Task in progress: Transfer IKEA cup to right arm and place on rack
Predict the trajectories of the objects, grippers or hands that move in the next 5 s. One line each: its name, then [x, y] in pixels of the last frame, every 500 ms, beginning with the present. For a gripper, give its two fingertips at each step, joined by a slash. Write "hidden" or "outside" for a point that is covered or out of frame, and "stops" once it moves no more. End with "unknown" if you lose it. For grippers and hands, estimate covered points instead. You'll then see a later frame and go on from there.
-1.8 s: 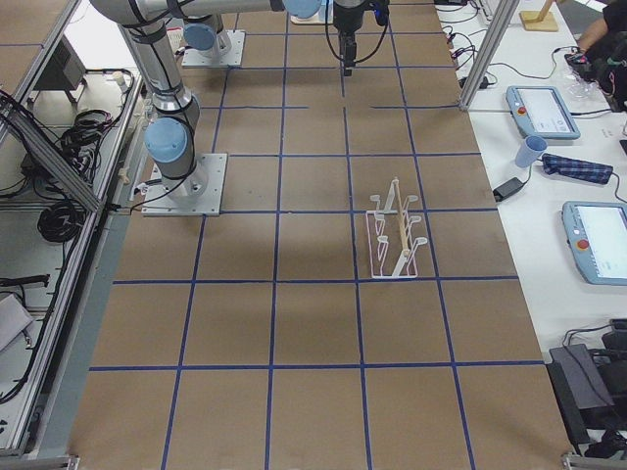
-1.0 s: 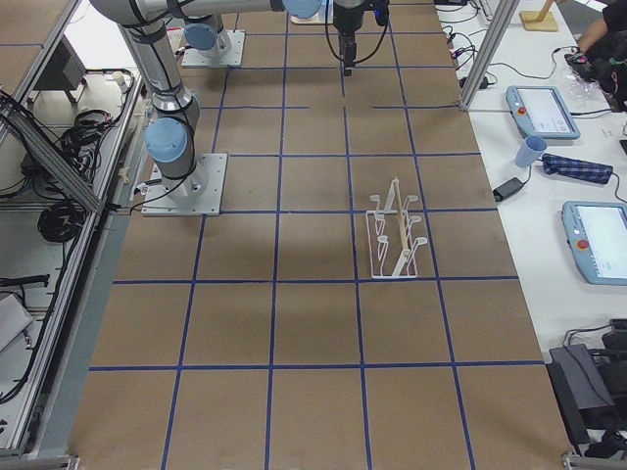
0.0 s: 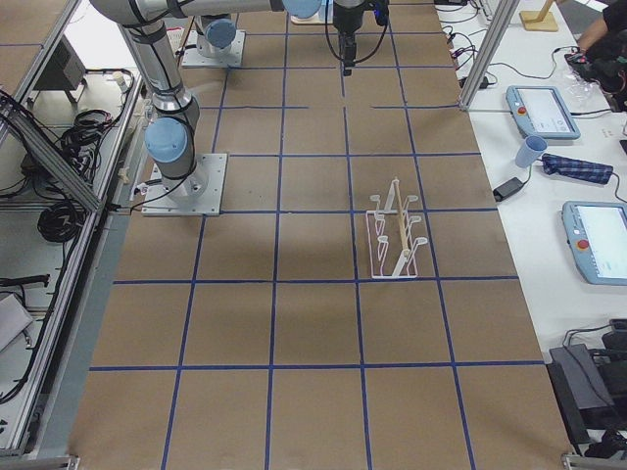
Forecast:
robot's left gripper: outside outside outside outside outside/[330, 1] outside/[329, 4] [336, 2]/[330, 5] [332, 1]/[332, 1] outside [351, 0]/[351, 0] [355, 9]/[355, 8]

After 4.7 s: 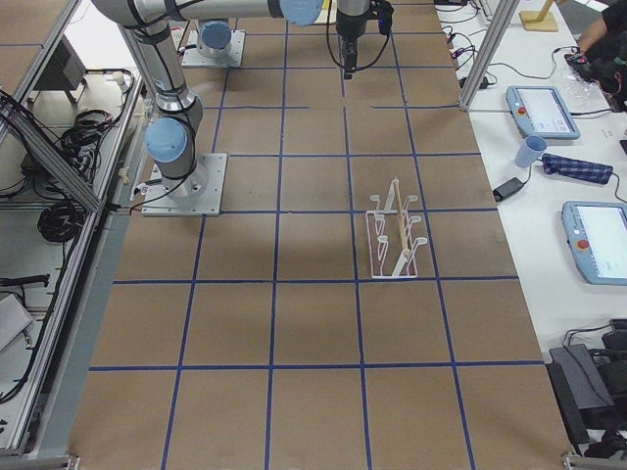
robot's left gripper: [355, 5]/[355, 4] [354, 14]/[354, 13] [351, 19]/[351, 18] [347, 31]/[347, 30] [342, 43]/[342, 42] [337, 50]/[337, 49] [336, 50]/[336, 49] [336, 48]/[337, 47] stops
robot's right gripper: [346, 55]/[348, 78] [346, 57]/[339, 86] [346, 60]/[330, 90] [357, 46]/[331, 70] [356, 31]/[327, 48] [360, 32]/[330, 46] [359, 35]/[330, 48] [355, 38]/[325, 50] [353, 35]/[324, 48] [352, 31]/[324, 45] [350, 32]/[328, 42]

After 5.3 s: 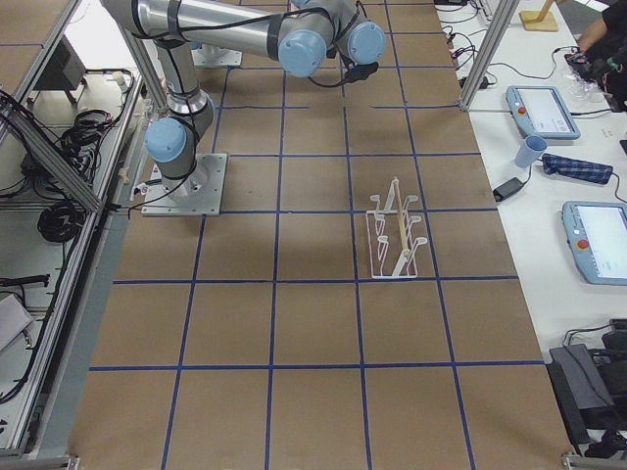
light blue cup: hidden hidden hidden [340, 41] [340, 66] [340, 93] [350, 123] [359, 153] [366, 172] [369, 180] [372, 189]
robot's left gripper: [335, 44]/[335, 43] [335, 48]/[336, 35] [336, 47]/[337, 31] [337, 48]/[338, 33] [338, 44]/[339, 31] [339, 33]/[340, 25] outside/[342, 3] outside outside stops
robot's right gripper: [350, 31]/[329, 41] [351, 31]/[330, 41] [352, 32]/[332, 42] [360, 37]/[339, 49] [356, 61]/[338, 76] [351, 82]/[340, 99] [352, 106]/[349, 123] [368, 135]/[370, 152] [375, 166]/[378, 183] [378, 172]/[382, 189] [380, 175]/[384, 192]

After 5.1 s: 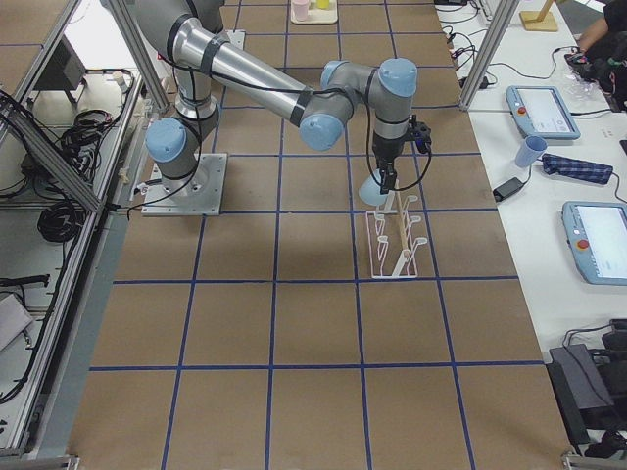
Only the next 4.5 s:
light blue cup: [373, 191] [375, 194] [376, 197] [374, 202] stops
robot's right gripper: [380, 176]/[384, 193] [382, 180]/[385, 197] [383, 184]/[387, 201] [386, 176]/[391, 199] [378, 154]/[384, 177] [352, 117]/[357, 141] [336, 91]/[342, 114] [332, 53]/[337, 73] [332, 45]/[336, 65] [334, 46]/[338, 65]

